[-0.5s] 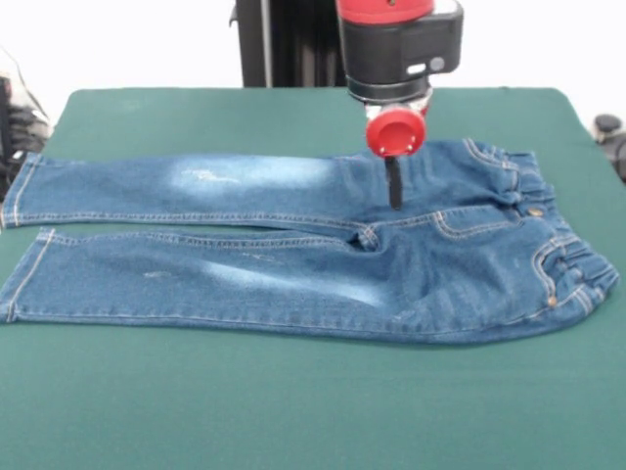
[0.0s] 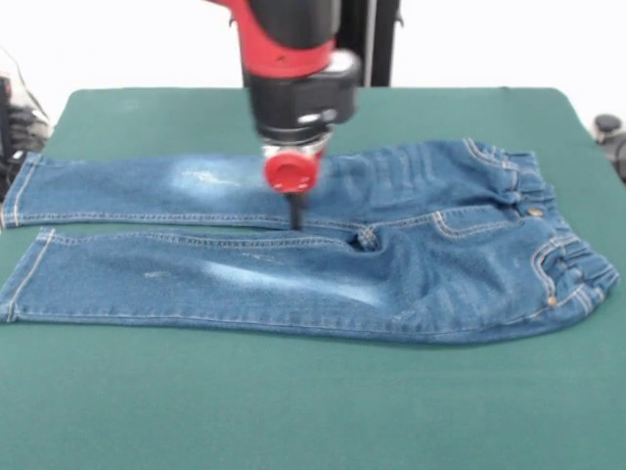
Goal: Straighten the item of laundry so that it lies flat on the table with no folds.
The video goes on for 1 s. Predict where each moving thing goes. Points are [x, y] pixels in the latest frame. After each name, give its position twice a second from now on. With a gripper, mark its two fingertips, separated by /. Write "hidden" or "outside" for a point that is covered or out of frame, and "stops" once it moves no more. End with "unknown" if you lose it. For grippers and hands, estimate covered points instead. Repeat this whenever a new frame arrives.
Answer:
red robot gripper with black fingers: [296, 228]/[300, 206] [146, 166]/[150, 141] [22, 92]/[31, 68]

